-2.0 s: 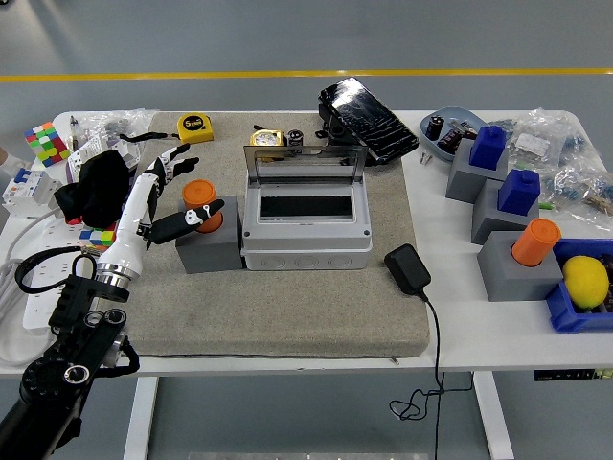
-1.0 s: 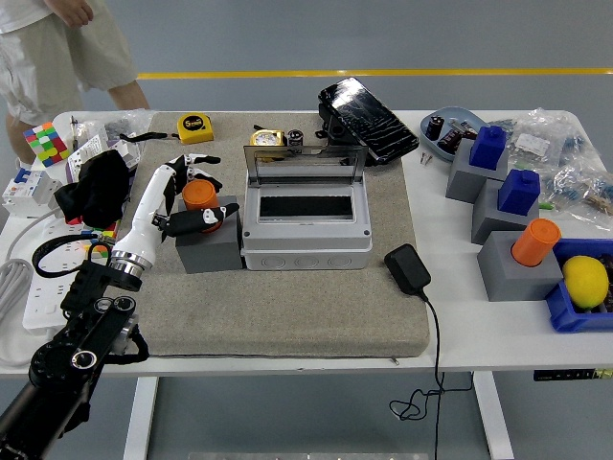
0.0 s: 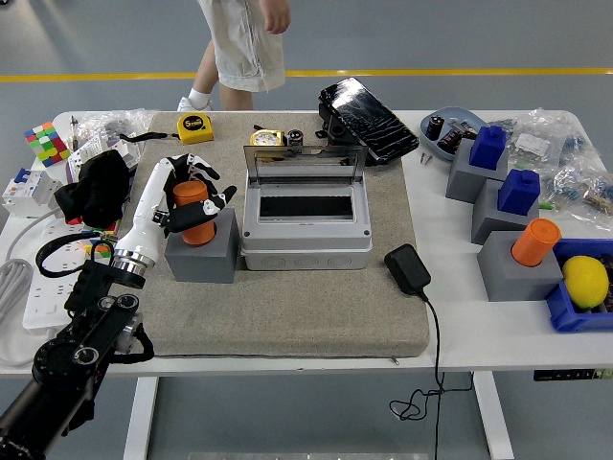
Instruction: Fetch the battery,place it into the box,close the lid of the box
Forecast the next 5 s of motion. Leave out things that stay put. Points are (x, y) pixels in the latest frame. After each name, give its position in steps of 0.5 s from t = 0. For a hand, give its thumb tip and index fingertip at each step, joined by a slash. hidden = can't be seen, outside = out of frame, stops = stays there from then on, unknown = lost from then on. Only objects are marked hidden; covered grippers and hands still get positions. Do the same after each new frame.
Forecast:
orange cylindrical battery: (194, 213) (250, 197) (323, 198) (315, 198) (310, 201) (322, 210) (327, 214) stops
transparent hinged box lid: (306, 164) (306, 164) (306, 164) (306, 164) (306, 164) (306, 164) (306, 164) (305, 165) (302, 180) (304, 201) (304, 201)
white and black robot hand: (235, 189)/(218, 177) (301, 186)/(281, 175) (370, 217)/(364, 204) (354, 225)/(357, 202) (343, 228)/(360, 199) (363, 233)/(403, 172) (358, 192)/(373, 113) (365, 205)/(367, 134) (364, 233)/(362, 170) (343, 245)/(343, 186) (269, 181)/(261, 130)
human hand on the left: (286, 23)/(283, 31) outside outside outside (241, 10)/(236, 21) (247, 8)/(241, 20) (211, 34)/(206, 41) (168, 54)/(164, 61) (194, 48)/(189, 54) (203, 48)/(198, 54) outside
human hand on the right: outside outside outside outside outside (413, 12)/(417, 23) (389, 26)/(394, 41) (302, 86)/(308, 109) (288, 141)/(297, 155) (283, 140)/(292, 162) (192, 103)/(208, 115)

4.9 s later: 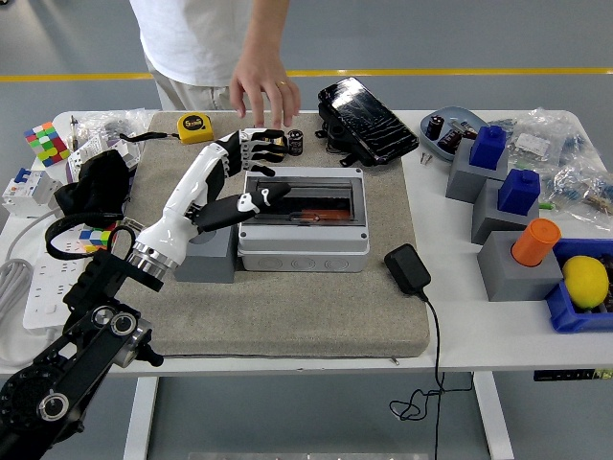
white and black robot hand: (289, 188)/(284, 134) (187, 156)/(172, 112) (197, 154)/(181, 109) (203, 154)/(187, 108) (208, 156)/(191, 109) (211, 156)/(194, 110) (212, 158)/(195, 113) (209, 155)/(191, 111) (204, 158)/(185, 114) (202, 154)/(183, 111) (204, 152)/(184, 108)
human hand on the right: (240, 115)/(259, 126) (0, 54)/(6, 68) outside outside outside outside outside outside outside outside outside

